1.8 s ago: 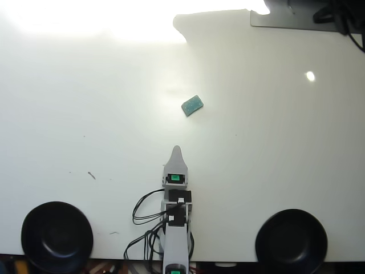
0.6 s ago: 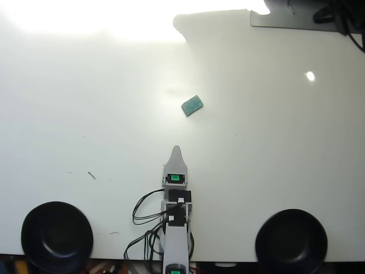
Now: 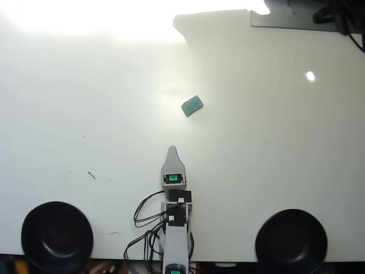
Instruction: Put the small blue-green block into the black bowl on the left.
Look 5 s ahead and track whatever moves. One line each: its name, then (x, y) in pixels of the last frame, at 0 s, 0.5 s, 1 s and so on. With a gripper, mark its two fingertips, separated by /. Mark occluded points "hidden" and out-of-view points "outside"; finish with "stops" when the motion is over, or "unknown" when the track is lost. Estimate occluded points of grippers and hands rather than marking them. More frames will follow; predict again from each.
small blue-green block: (192, 106) (192, 106) (192, 106) (192, 106) (192, 106) (192, 106) (192, 107) (152, 112) (98, 143) (62, 201) (54, 244)
grey robot gripper: (172, 147)/(173, 150) (171, 138)/(173, 143) (175, 122)/(179, 132) (180, 105)/(186, 120) (184, 93)/(192, 113) (188, 93)/(196, 114) (191, 97)/(196, 112) (150, 104)/(155, 116) (92, 138)/(102, 146) (55, 200)/(67, 205) (46, 243)/(59, 244)

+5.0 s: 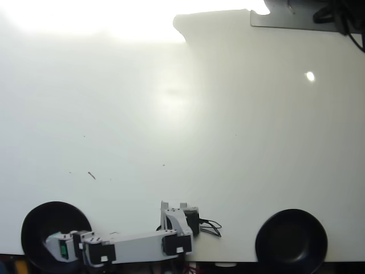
grey robot gripper: (46, 243)/(59, 244) (50, 243)/(66, 244) (51, 207)/(65, 212) (64, 169)/(73, 178) (109, 147)/(113, 154) (151, 133)/(153, 139) (171, 139)/(171, 144) (174, 144)/(174, 148) (175, 145)/(175, 149) stops

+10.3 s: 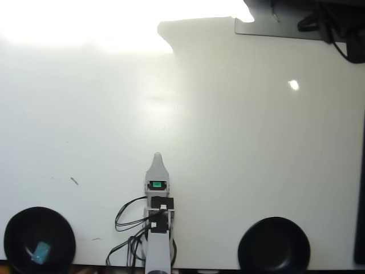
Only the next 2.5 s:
small blue-green block: (40, 253) (45, 253) (49, 254) (50, 255) stops
grey robot gripper: (158, 153)/(158, 156) (163, 154)/(163, 157) (165, 154)/(165, 158) stops

